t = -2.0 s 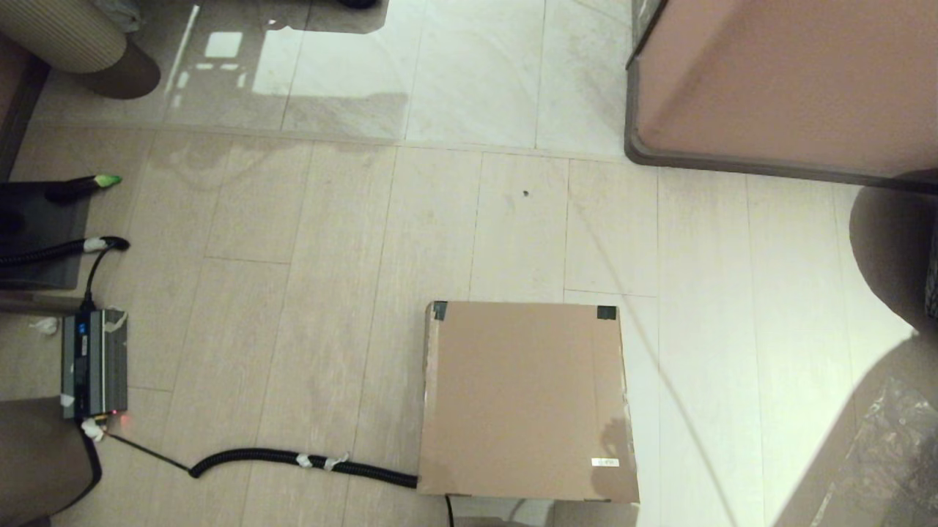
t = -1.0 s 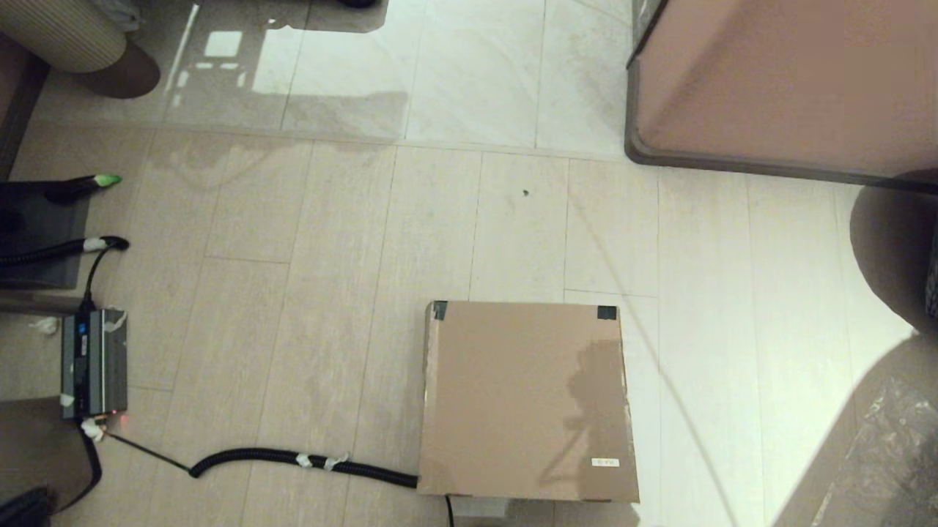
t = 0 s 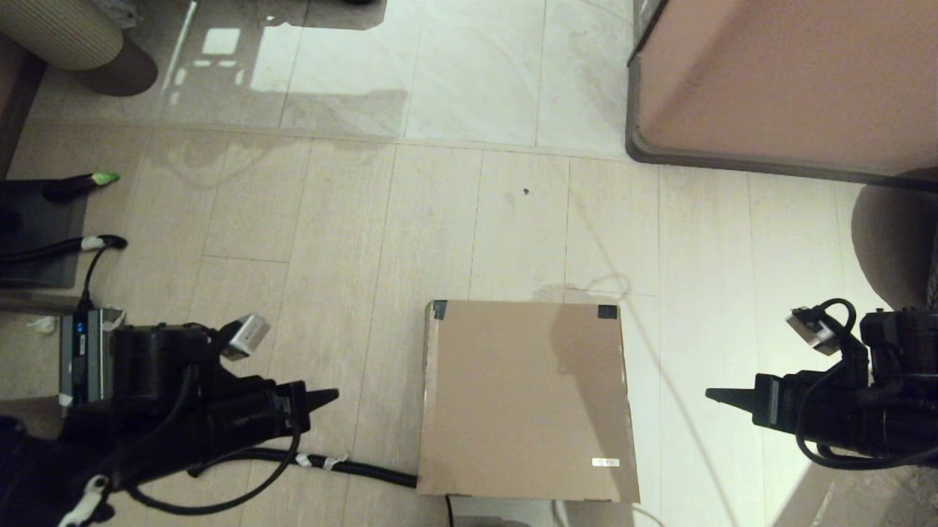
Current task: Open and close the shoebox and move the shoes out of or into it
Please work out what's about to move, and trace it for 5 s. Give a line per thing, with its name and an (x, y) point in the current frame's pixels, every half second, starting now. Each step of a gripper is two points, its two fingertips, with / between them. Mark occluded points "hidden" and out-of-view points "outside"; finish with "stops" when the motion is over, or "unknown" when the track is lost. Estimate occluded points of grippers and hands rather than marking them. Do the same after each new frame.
robot's left gripper: (326, 401)/(328, 401) (394, 401)/(396, 402) (407, 406)/(409, 406) (413, 412)/(414, 412) (416, 418)/(417, 419) (410, 415)/(412, 415) (402, 406)/(403, 407) (399, 406)/(400, 406) (406, 402)/(408, 402) (409, 409)/(411, 409) (415, 415)/(416, 416)
robot's right gripper: (709, 390)/(710, 390) (675, 413)/(677, 413) (644, 422)/(645, 422) (623, 425)/(625, 425) (617, 438)/(619, 439) (626, 451)/(627, 452) (633, 457)/(635, 458) (639, 478)/(641, 478) (651, 453)/(653, 453) (627, 461)/(629, 461) (617, 467)/(619, 468)

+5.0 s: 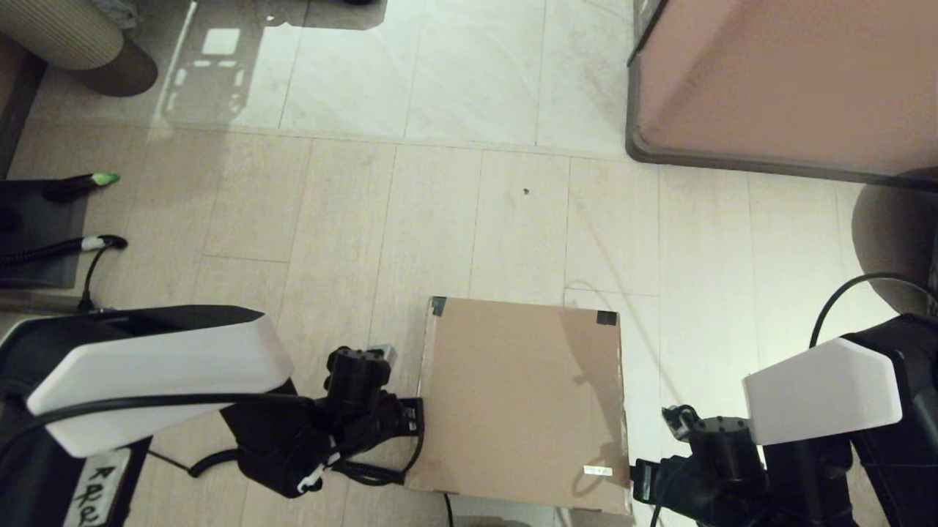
brown cardboard shoebox with hinged lid: (522, 404) (527, 411) (523, 413) (518, 395) (520, 369) (514, 337) (511, 325) stops
robot's left gripper: (415, 415)/(416, 416) (409, 411)/(411, 411) (381, 379)/(383, 378) (338, 380)/(340, 380) (330, 383)/(331, 382) (305, 408)/(307, 408) (137, 449)/(140, 449) outside outside stops
robot's right gripper: (617, 467)/(619, 468) (622, 480)/(623, 481) (622, 477)/(623, 478) (624, 432)/(625, 433) (635, 335)/(635, 337) (643, 248)/(643, 250) (684, 307)/(685, 308) (799, 394)/(801, 394) (846, 444)/(848, 444) (873, 453)/(875, 452) (859, 459)/(861, 459)

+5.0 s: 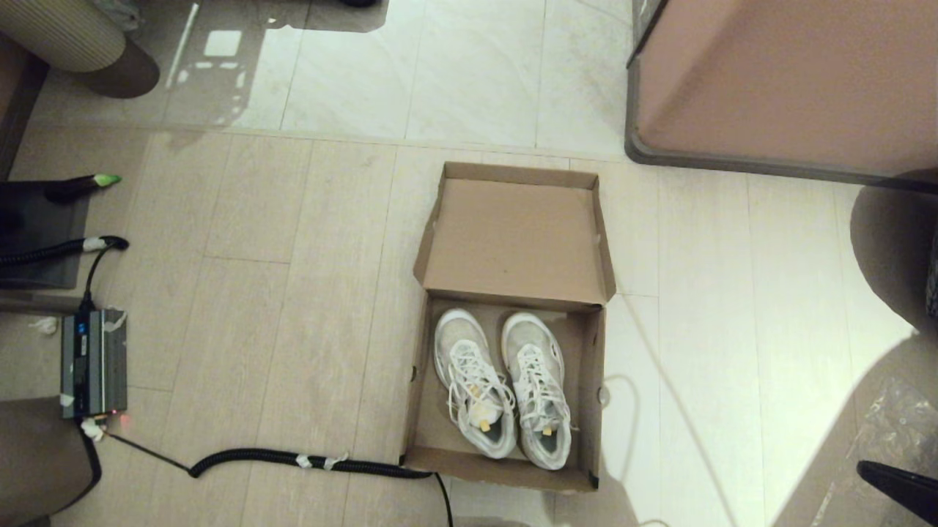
robot's right gripper: (859, 459)/(861, 459) (772, 414)/(775, 414) (631, 405)/(633, 405) (547, 413)/(549, 413) (530, 427)/(532, 426) (510, 417)/(543, 414) (494, 404)/(541, 398) (496, 409)/(549, 401) (494, 415)/(549, 405) (492, 422)/(547, 412) (489, 420)/(540, 413)

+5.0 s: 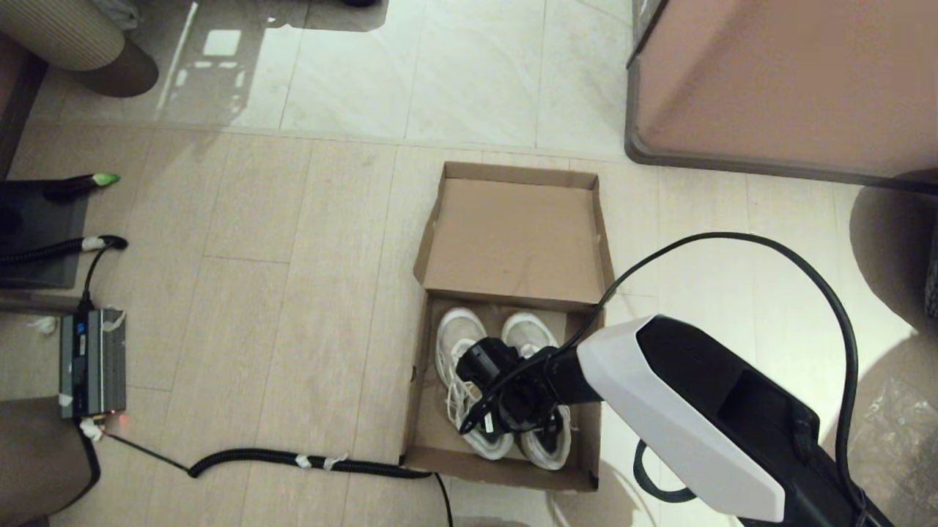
white sneaker: (473, 384) (480, 390) (487, 397) (494, 403) (501, 410) (566, 371) (630, 332) (671, 312) (667, 329) (663, 343) (660, 348)
white sneaker: (538, 389) (538, 392) (557, 404) (577, 416) (598, 429) (652, 393) (707, 358) (740, 339) (732, 356) (724, 370) (714, 378)
robot's right gripper: (489, 420)/(540, 413) (518, 430)/(532, 427) (519, 427)/(528, 426) (520, 438)/(531, 436) (561, 459)/(574, 456) (681, 373)/(694, 375) (736, 342)/(749, 346) (701, 348)/(710, 351) (699, 363)/(709, 367) (696, 378)/(717, 385) (691, 379)/(741, 396)

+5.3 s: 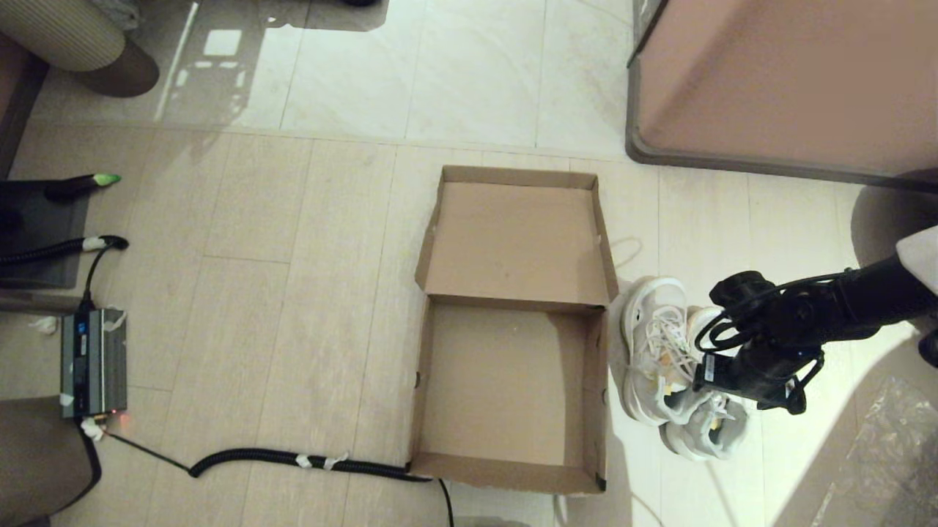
robot's right gripper: (694, 385)/(754, 403) (678, 395)/(741, 408) (677, 438)/(746, 446) (665, 438)/(733, 447) (646, 427)/(707, 440) (656, 428)/(719, 441) (673, 440)/(743, 456) (680, 410)/(748, 428) (673, 412)/(738, 428) (661, 416)/(723, 430) (654, 409)/(714, 425)

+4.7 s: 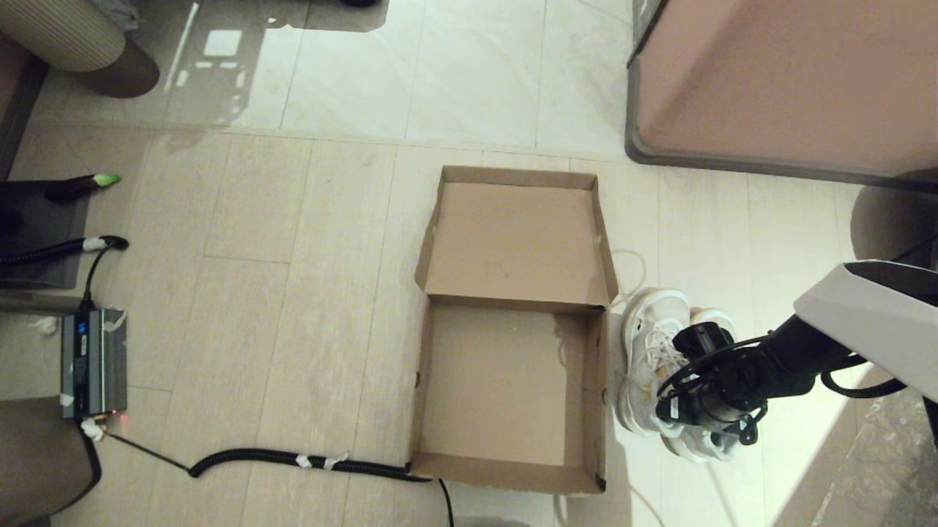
white sneaker: (655, 362) (654, 363) (654, 363) (654, 362) (663, 371) (671, 368) (620, 371) (569, 375) (498, 375) (472, 388) (465, 395)
white sneaker: (708, 384) (705, 384) (703, 384) (703, 385) (722, 397) (747, 392) (697, 386) (647, 381) (572, 377) (539, 390) (529, 392)
robot's right gripper: (659, 417)/(721, 430) (655, 410)/(712, 425) (668, 411)/(693, 419) (673, 410)/(691, 416) (691, 406)/(708, 412) (718, 403)/(737, 407) (698, 396)/(717, 397) (623, 403)/(640, 400) (539, 398)/(556, 394) (508, 416)/(523, 411) (503, 417)/(518, 414)

